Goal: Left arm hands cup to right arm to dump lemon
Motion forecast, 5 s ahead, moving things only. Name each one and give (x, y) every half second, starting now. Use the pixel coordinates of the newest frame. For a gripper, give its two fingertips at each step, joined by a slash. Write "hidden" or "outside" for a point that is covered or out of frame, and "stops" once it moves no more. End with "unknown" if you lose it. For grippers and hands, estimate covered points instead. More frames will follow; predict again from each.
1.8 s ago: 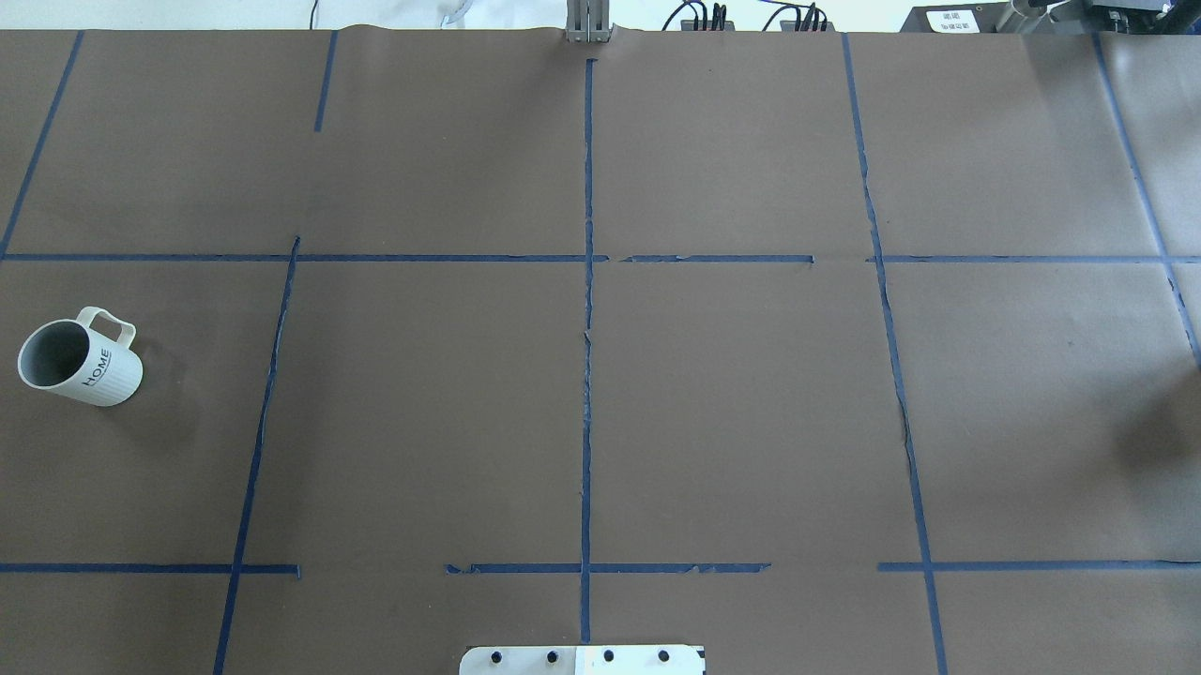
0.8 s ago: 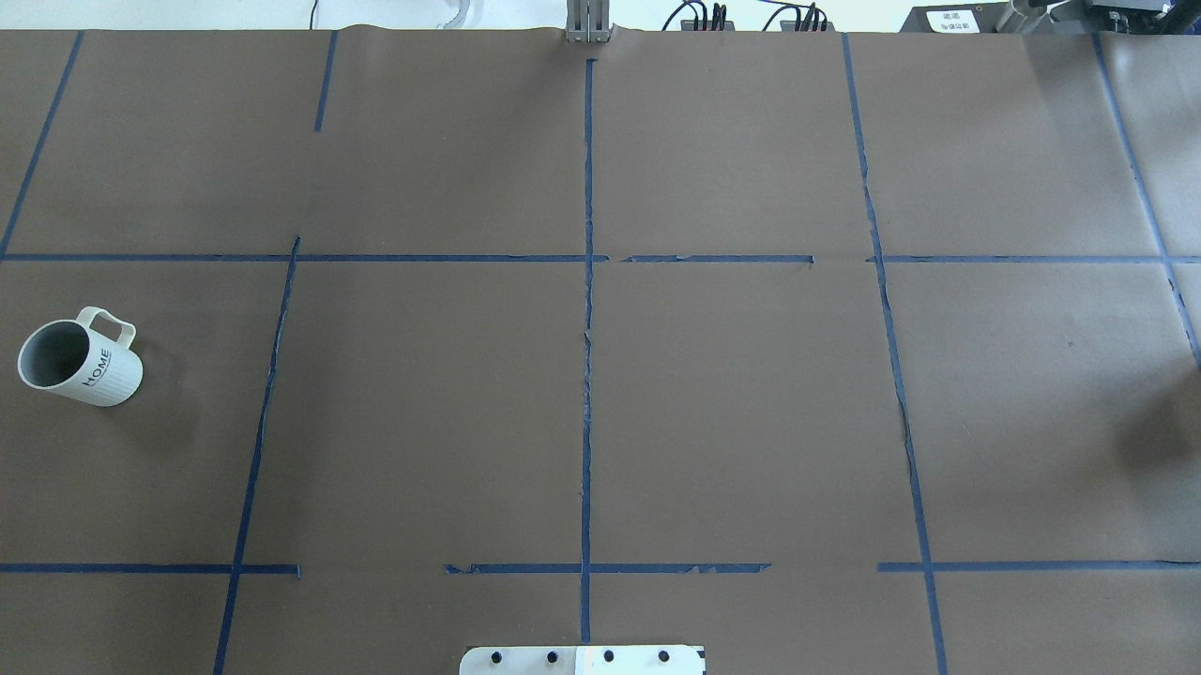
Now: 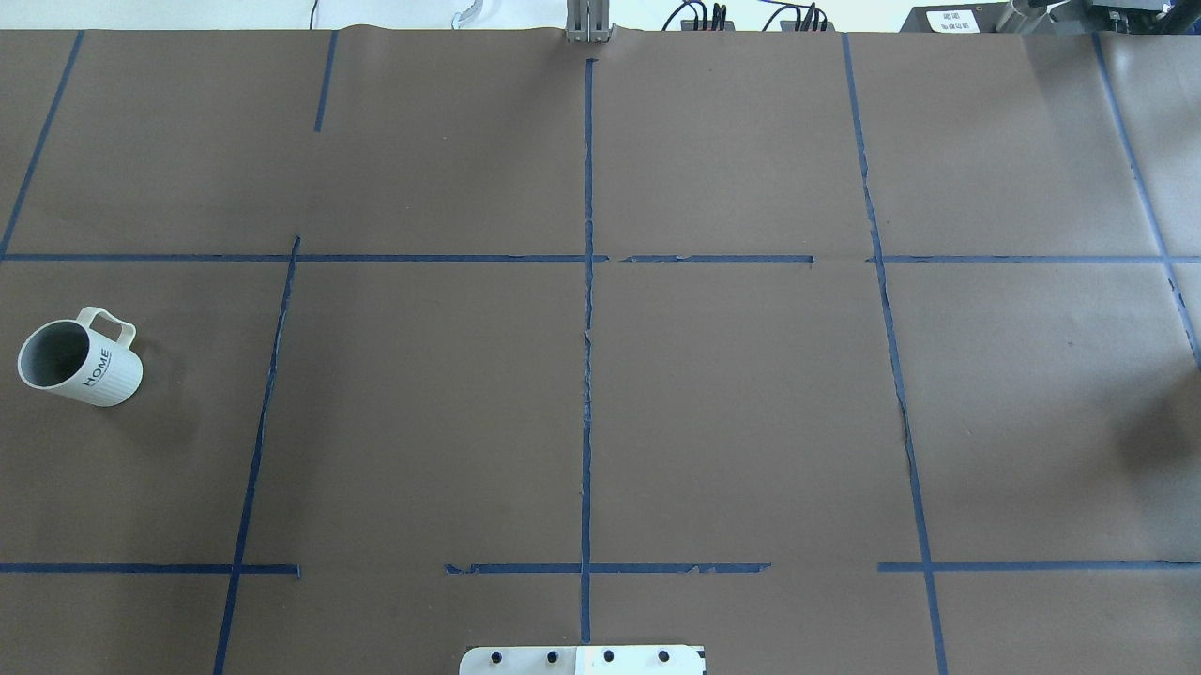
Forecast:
white HOME mug: (81, 360) (81, 360) (81, 360) (81, 360) (103, 344) (208, 305) (408, 273) (520, 261) (564, 244) (611, 235) (653, 242)
robot's left gripper: outside outside outside/(28, 353) (18, 356)/(69, 360) (57, 347)/(63, 347) (186, 297)/(189, 297) (374, 280)/(377, 279) (483, 266)/(486, 265) (539, 242)/(542, 240) (587, 230)/(590, 229) (615, 252)/(618, 250)
robot's right gripper: outside outside outside outside outside (1144, 293)/outside (977, 219)/(1035, 197) (799, 239)/(864, 209) (716, 270)/(782, 234) (677, 293)/(743, 254) (658, 307)/(725, 266)

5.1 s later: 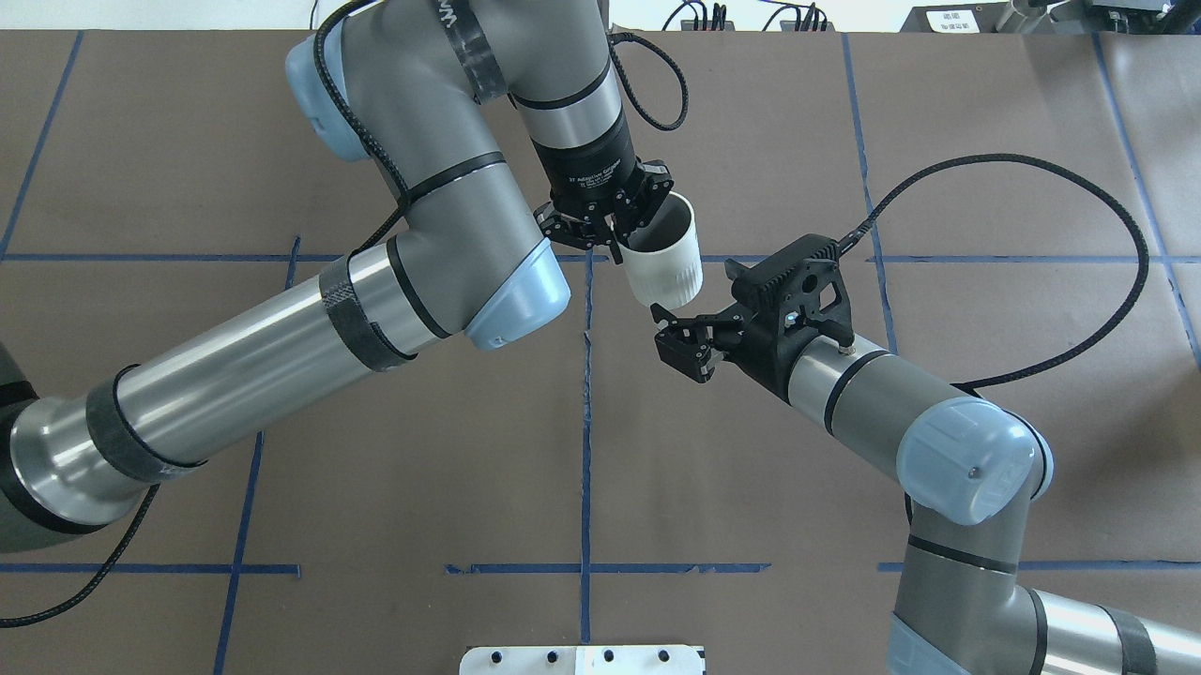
white HOME mug: (661, 251) (674, 263) (685, 274) (689, 279) (695, 283) (752, 279) (906, 215) (1089, 208) hidden hidden hidden
lemon: hidden hidden hidden hidden (698, 300) (745, 300) hidden hidden hidden hidden hidden
robot's left gripper: (619, 256)/(622, 255) (632, 274)/(636, 273) (643, 291)/(647, 289) (651, 300)/(655, 299) (649, 305)/(672, 295) (611, 264)/(695, 227) (591, 264)/(675, 226) (584, 267)/(667, 230) stops
robot's right gripper: (656, 309)/(723, 268) (654, 312)/(721, 271) (654, 312)/(722, 272) (653, 313)/(720, 273) (658, 314)/(721, 277) (714, 309)/(777, 274) (863, 244)/(928, 221) (1049, 209)/(1112, 198) outside outside outside

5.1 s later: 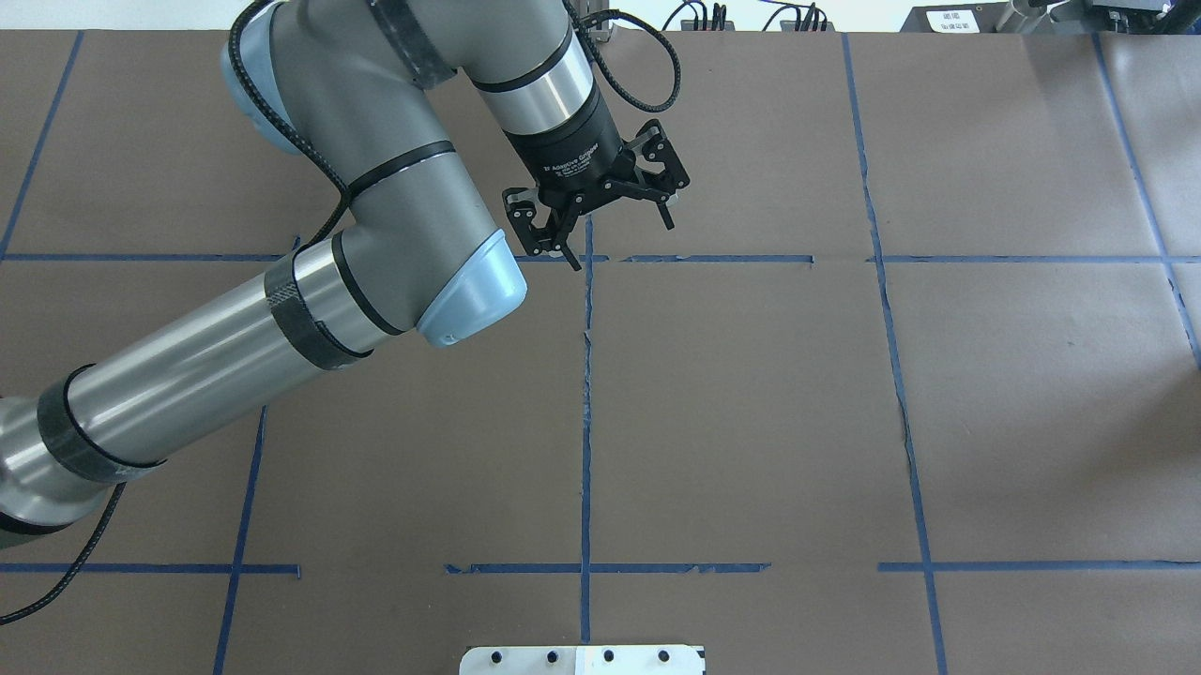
white HOME mug: hidden hidden hidden hidden hidden hidden hidden hidden (1163, 93) (1077, 104) (991, 116)
robot's left gripper: (580, 262)/(663, 225) (580, 262)/(662, 224) (579, 262)/(661, 225) (578, 261)/(661, 224) (578, 259)/(661, 221) (578, 258)/(660, 220) (578, 258)/(661, 220) (576, 250)/(659, 211) (569, 241)/(652, 202) (560, 227)/(643, 186) (560, 221)/(643, 180)
robot's right gripper: outside outside outside outside outside outside outside outside outside/(1135, 117) (1056, 64)/(1025, 134) (943, 99)/(951, 146)

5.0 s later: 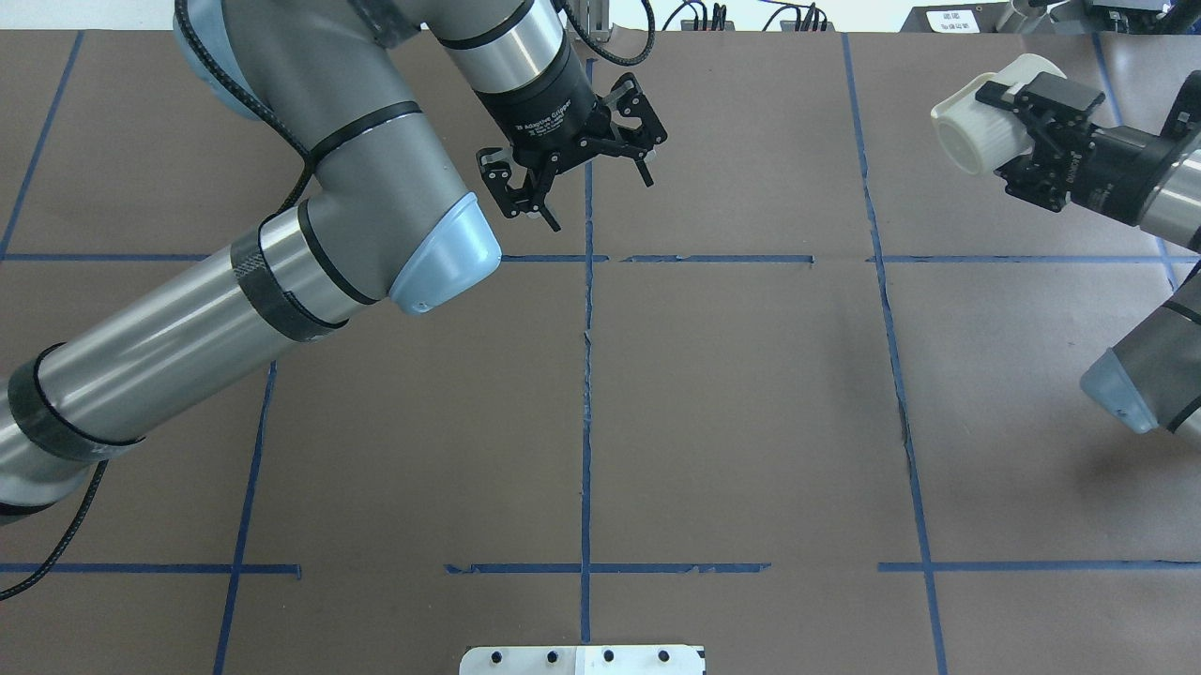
white HOME mug: (996, 114) (897, 146) (798, 182) (687, 263) (658, 279) (651, 276) (649, 277) (647, 278) (625, 279) (550, 276) (457, 279)
robot's left gripper: (560, 222)/(643, 181) (564, 207)/(645, 163) (570, 198)/(651, 153) (574, 199)/(656, 152) (570, 228)/(653, 183) (575, 270)/(653, 236) (582, 294)/(651, 267) (606, 293)/(615, 289) (602, 291)/(606, 290) (556, 257)/(560, 255) (401, 292)/(405, 292)
robot's right gripper: (949, 97)/(955, 146) (854, 125)/(892, 150) (740, 200)/(799, 198) (643, 286)/(712, 272) (617, 306)/(688, 286) (613, 302)/(684, 280) (612, 301)/(683, 277) (612, 304)/(685, 280) (613, 327)/(689, 301) (609, 347)/(683, 320) (648, 299)/(717, 272)

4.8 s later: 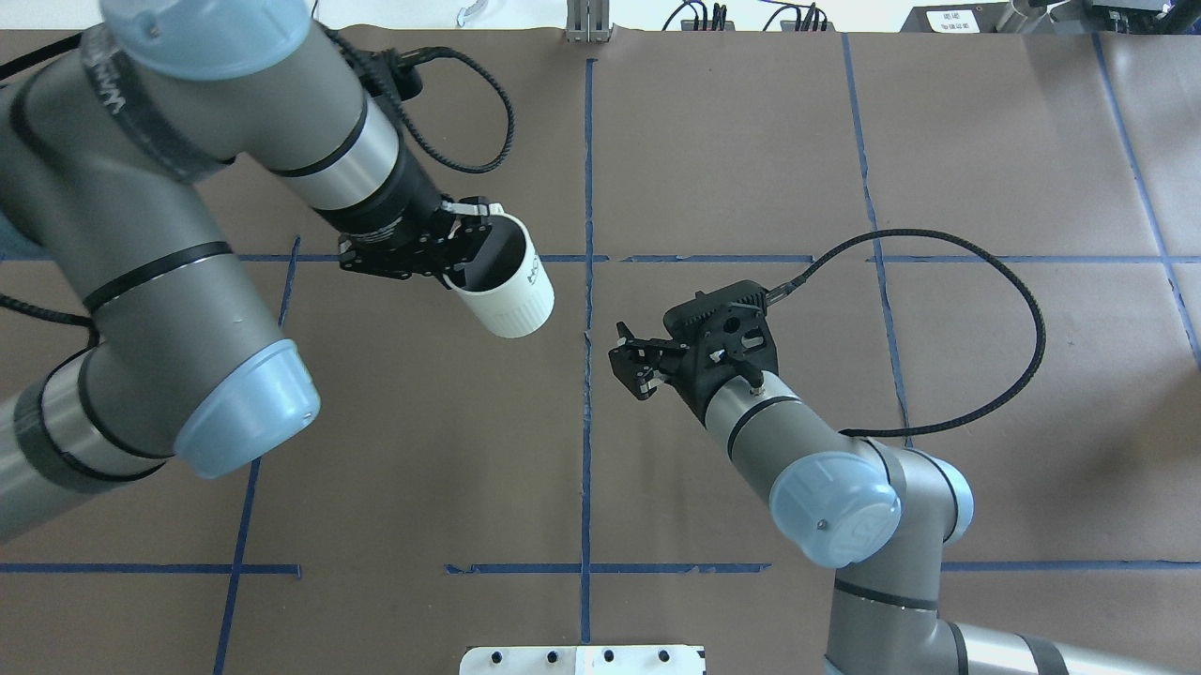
white HOME mug: (499, 274) (372, 290) (245, 307) (117, 324) (96, 333) stops
robot's left gripper: (454, 280)/(458, 279) (293, 308)/(297, 308) (140, 314)/(144, 314) (66, 329)/(69, 329) (46, 329)/(51, 329) outside/(30, 311) outside outside outside outside outside
robot's right gripper: (624, 325)/(696, 297) (734, 231)/(800, 207) (896, 171)/(958, 151) (935, 172)/(996, 154) (941, 176)/(1002, 158) (1021, 188)/(1082, 174) (1153, 193)/outside outside outside outside outside

